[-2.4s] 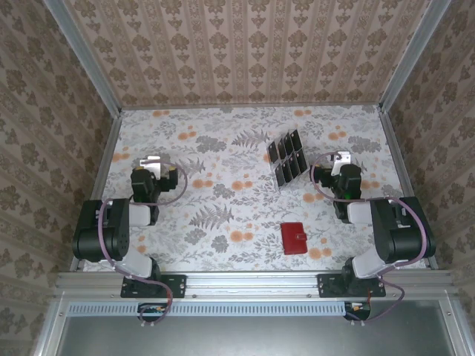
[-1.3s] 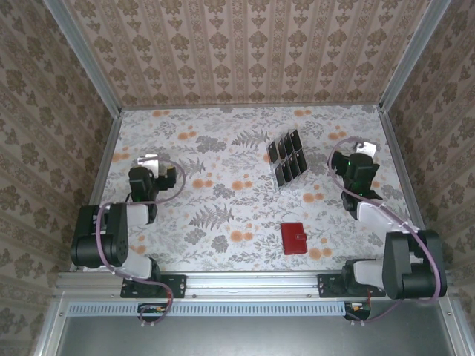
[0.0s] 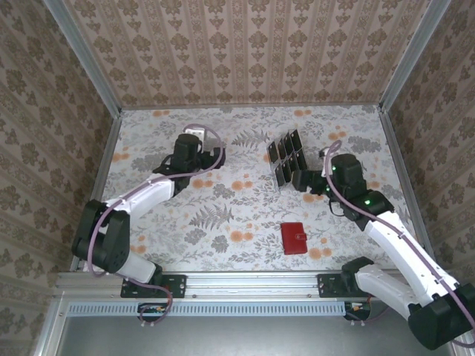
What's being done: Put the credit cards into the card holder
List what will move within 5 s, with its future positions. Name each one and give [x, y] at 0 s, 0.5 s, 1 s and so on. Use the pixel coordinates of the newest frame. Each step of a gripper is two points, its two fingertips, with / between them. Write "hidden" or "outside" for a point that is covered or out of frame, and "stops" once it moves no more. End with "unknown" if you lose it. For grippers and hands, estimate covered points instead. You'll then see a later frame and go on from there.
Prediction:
red card holder: [294, 238] [294, 238] [294, 238] [294, 238] [292, 238] [277, 231] [245, 210] [228, 200] stops
robot's left gripper: [195, 149]/[220, 151] [214, 156]/[237, 157] [217, 160]/[241, 160] [216, 163]/[239, 163] [216, 164]/[239, 164] [212, 167]/[236, 166] [195, 169]/[219, 167] [175, 176]/[199, 170] [176, 183]/[198, 174] [181, 184]/[201, 174] [181, 183]/[201, 174]
robot's right gripper: [296, 174]/[320, 173] [289, 191]/[316, 190] [289, 201]/[314, 201] [287, 231]/[311, 230] [281, 240]/[306, 239] [272, 238]/[291, 236] [233, 210]/[251, 207] [220, 194]/[242, 190] [221, 197]/[243, 189] [227, 194]/[240, 190] [228, 195]/[238, 191]

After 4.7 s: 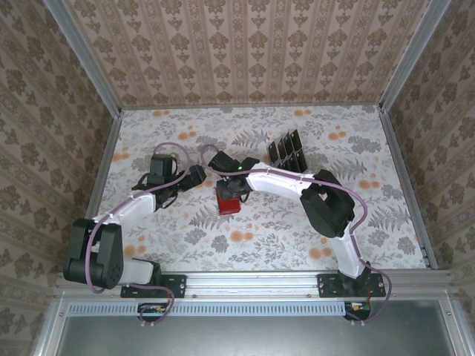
robot's left gripper: [181, 184]/[201, 174] [181, 183]/[201, 174] [181, 183]/[201, 174] [181, 183]/[201, 174] [189, 183]/[207, 173] [206, 179]/[218, 169] [218, 180]/[226, 173] [222, 179]/[222, 178] [210, 181]/[219, 174] [214, 180]/[226, 176] [216, 180]/[228, 176]
robot's right gripper: [225, 193]/[237, 189] [228, 197]/[238, 193] [226, 199]/[238, 194] [233, 197]/[233, 196] [234, 190]/[235, 189] [234, 189]/[234, 189] [234, 186]/[235, 186] [251, 186]/[252, 186] [245, 184]/[246, 184] [239, 177]/[240, 177] [238, 177]/[239, 177]

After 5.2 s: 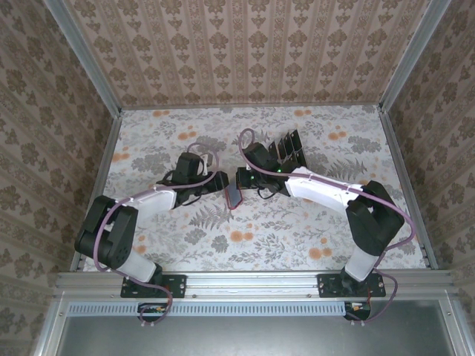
red card holder: [234, 194] [225, 197] stops
robot's left gripper: [219, 182]/[227, 180] [209, 190]/[215, 188] [199, 197]/[210, 194] [198, 197]/[210, 194] [194, 194]/[207, 191] [194, 185]/[208, 182] [193, 201]/[199, 200] [195, 198]/[201, 196] [198, 197]/[202, 196] [201, 196]/[206, 196] [201, 196]/[206, 195]
robot's right gripper: [239, 178]/[239, 178] [252, 193]/[253, 193] [256, 192]/[264, 194] [247, 172]/[272, 176] [228, 182]/[245, 183] [226, 191]/[240, 192] [226, 192]/[238, 194] [226, 194]/[238, 195] [229, 190]/[241, 191] [228, 190]/[239, 191] [224, 193]/[235, 195]

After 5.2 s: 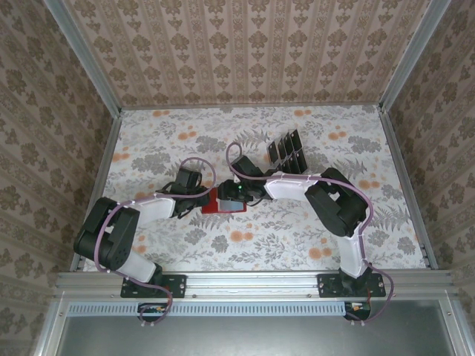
robot's left gripper: [201, 196]/[206, 195] [190, 187]/[203, 184] [199, 203]/[213, 202] [210, 204]/[224, 205] [211, 201]/[223, 202] [210, 202]/[221, 203] [210, 201]/[222, 202] [209, 202]/[225, 203] [209, 202]/[224, 203] stops
robot's right gripper: [220, 195]/[231, 196] [219, 194]/[231, 196] [215, 192]/[230, 195] [214, 191]/[229, 195] [213, 190]/[228, 195] [217, 189]/[232, 194] [220, 189]/[235, 195] [217, 189]/[232, 195] [212, 190]/[227, 196] [214, 187]/[229, 194] [217, 185]/[232, 192]

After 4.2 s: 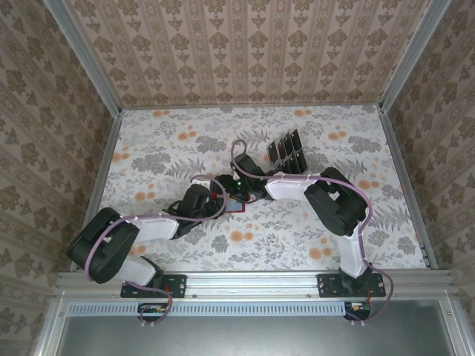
robot's left gripper: [209, 202]/[222, 202] [209, 200]/[222, 200] [209, 200]/[222, 200] [209, 200]/[222, 200] [205, 205]/[221, 205] [192, 204]/[210, 203] [193, 207]/[212, 206] [195, 207]/[213, 207] [196, 206]/[215, 206] [198, 205]/[217, 204] [200, 202]/[217, 202]
robot's right gripper: [212, 190]/[227, 196] [216, 184]/[231, 191] [219, 188]/[234, 195] [218, 189]/[233, 195] [216, 187]/[231, 194] [203, 181]/[218, 187] [221, 186]/[238, 190] [221, 186]/[238, 190] [217, 191]/[233, 195] [210, 192]/[226, 196] [209, 191]/[225, 196]

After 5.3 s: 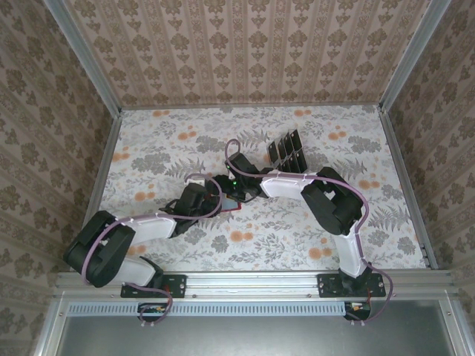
robot's left gripper: [200, 202]/[216, 201] [201, 200]/[216, 199] [201, 200]/[216, 199] [201, 200]/[216, 199] [201, 199]/[219, 199] [201, 199]/[216, 198] [202, 197]/[216, 197] [202, 197]/[216, 196] [202, 197]/[217, 196] [194, 206]/[212, 205] [184, 209]/[204, 207]
robot's right gripper: [209, 191]/[225, 196] [215, 183]/[231, 189] [214, 186]/[230, 192] [211, 187]/[225, 193] [208, 187]/[222, 193] [215, 183]/[229, 189] [219, 186]/[234, 192] [216, 189]/[231, 194] [213, 189]/[228, 194] [207, 188]/[222, 193] [196, 189]/[212, 193]

